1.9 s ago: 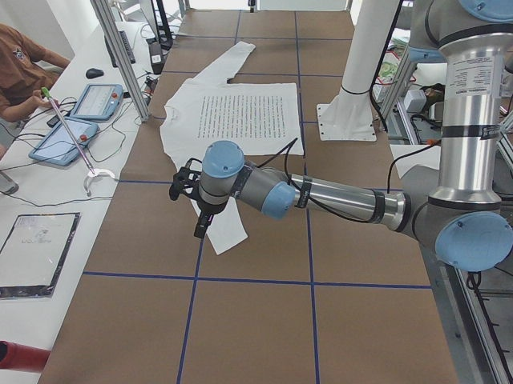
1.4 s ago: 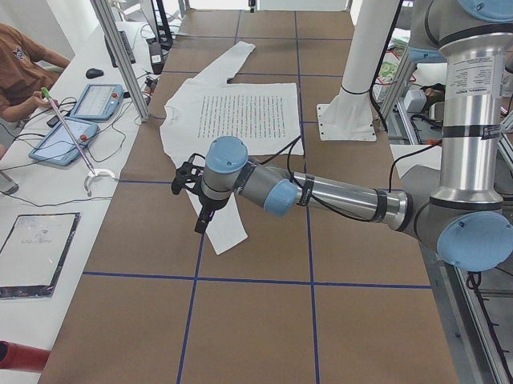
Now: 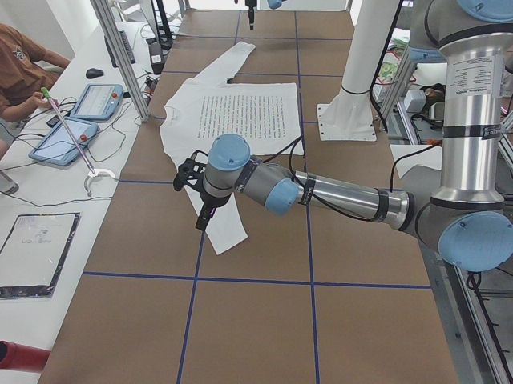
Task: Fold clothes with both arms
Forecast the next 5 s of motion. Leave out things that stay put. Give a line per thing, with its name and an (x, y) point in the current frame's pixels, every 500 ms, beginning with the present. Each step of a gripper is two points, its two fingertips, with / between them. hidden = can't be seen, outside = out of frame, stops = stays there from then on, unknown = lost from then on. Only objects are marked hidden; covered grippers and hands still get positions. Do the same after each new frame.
robot's right gripper: (252, 30)/(251, 25) (247, 42)/(250, 37) (248, 45)/(251, 40) (248, 47)/(252, 42) (250, 48)/(253, 44) (252, 46)/(252, 46) (244, 41)/(244, 41) (223, 52)/(223, 52) (208, 79)/(208, 79) (218, 106)/(218, 106) (226, 120)/(226, 120)

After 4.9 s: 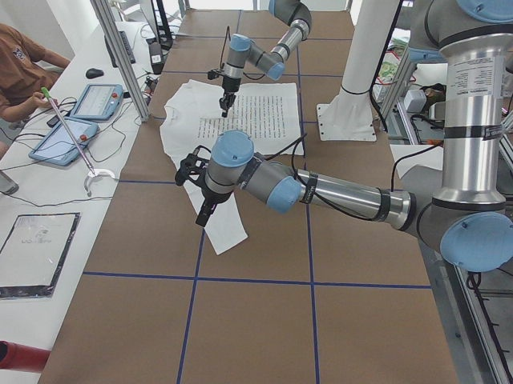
robot's left gripper: (202, 221)/(215, 196) (202, 221)/(215, 197) (203, 222)/(215, 198) (204, 223)/(216, 198) (204, 223)/(216, 199) (209, 223)/(221, 200) (209, 243)/(216, 220) (211, 248)/(216, 227) (212, 255)/(217, 237) (218, 255)/(222, 240) (220, 253)/(222, 245)
robot's right gripper: (224, 118)/(224, 118) (227, 124)/(227, 124) (229, 128)/(229, 128) (226, 132)/(227, 131) (224, 134)/(227, 132) (221, 120)/(228, 116) (218, 87)/(227, 84) stops

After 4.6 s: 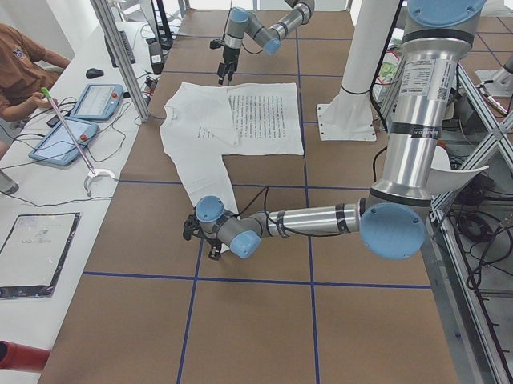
white long-sleeve printed shirt: (224, 137) (224, 136) (224, 135) (224, 133) (224, 128) (227, 124) (230, 120) stops
robot's left gripper: (218, 255)/(222, 240) (220, 253)/(222, 245) (218, 231)/(218, 230) (214, 174)/(214, 173) (215, 110)/(215, 110) (222, 77)/(221, 76) (227, 72)/(227, 72) stops
robot's right gripper: (221, 85)/(229, 81) (221, 85)/(230, 82) (221, 86)/(230, 82) (223, 83)/(232, 80) (227, 70)/(235, 67) (229, 57)/(236, 53) (235, 52)/(241, 48) stops

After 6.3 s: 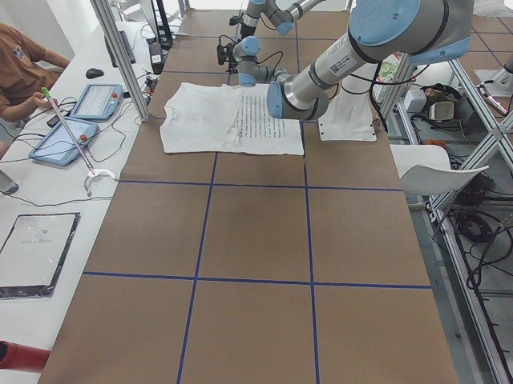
robot's left gripper: (227, 72)/(226, 56) (225, 84)/(224, 68) (220, 106)/(221, 90) (216, 107)/(217, 91) (216, 106)/(217, 89) (216, 107)/(217, 90) (216, 107)/(217, 91) (217, 108)/(218, 92) (217, 108)/(218, 92) (218, 111)/(219, 94) (236, 133)/(236, 116)
robot's right gripper: (237, 58)/(243, 54) (248, 72)/(256, 70) (273, 80)/(281, 77) (287, 84)/(295, 80) (290, 85)/(297, 81) (291, 85)/(298, 82) (292, 85)/(298, 82) (293, 86)/(298, 83) (294, 86)/(298, 84) (296, 85)/(296, 85) (297, 80)/(297, 80)

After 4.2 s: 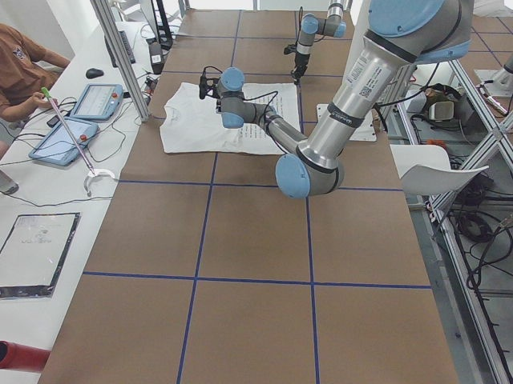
robot's left gripper: (217, 109)/(219, 92) (220, 115)/(221, 99) (246, 137)/(245, 120) (280, 147)/(275, 132) (299, 154)/(292, 141) (307, 154)/(300, 143) (306, 154)/(300, 144) (304, 156)/(299, 147) (302, 153)/(301, 151) (302, 148)/(302, 148) (308, 143)/(308, 143)
robot's right gripper: (295, 86)/(297, 84) (296, 84)/(296, 84) (297, 79)/(297, 79) (297, 79)/(297, 79) (297, 78)/(297, 78) (297, 78)/(297, 78) (297, 78)/(297, 78) (297, 78)/(297, 78) (297, 77)/(297, 77) (298, 77)/(298, 77) (305, 77)/(306, 77)

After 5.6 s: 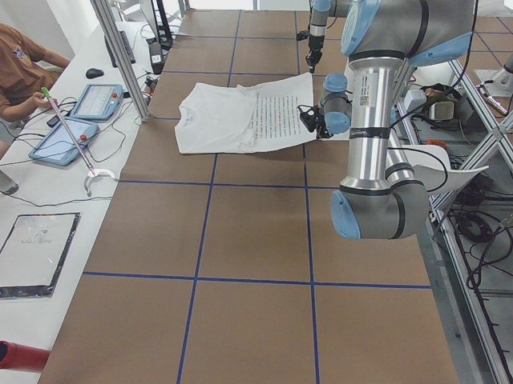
white long-sleeve printed shirt: (244, 116) (236, 117) (228, 117) (221, 118) (218, 117) (216, 117) stops
robot's left gripper: (318, 136)/(318, 136) (291, 118)/(291, 118) (250, 119)/(250, 119) (219, 128)/(219, 128) (200, 134)/(200, 134) (190, 144)/(190, 144) (184, 147)/(184, 147) (183, 149)/(183, 149) (183, 149)/(183, 149) (176, 152)/(175, 146) (175, 157)/(173, 150)
robot's right gripper: (311, 72)/(311, 72) (294, 66)/(294, 66) (266, 67)/(266, 67) (239, 64)/(239, 64) (215, 66)/(215, 66) (206, 73)/(206, 73) (205, 76)/(205, 76) (204, 78)/(204, 78) (203, 78)/(203, 78) (199, 76)/(202, 75) (219, 74)/(225, 72)

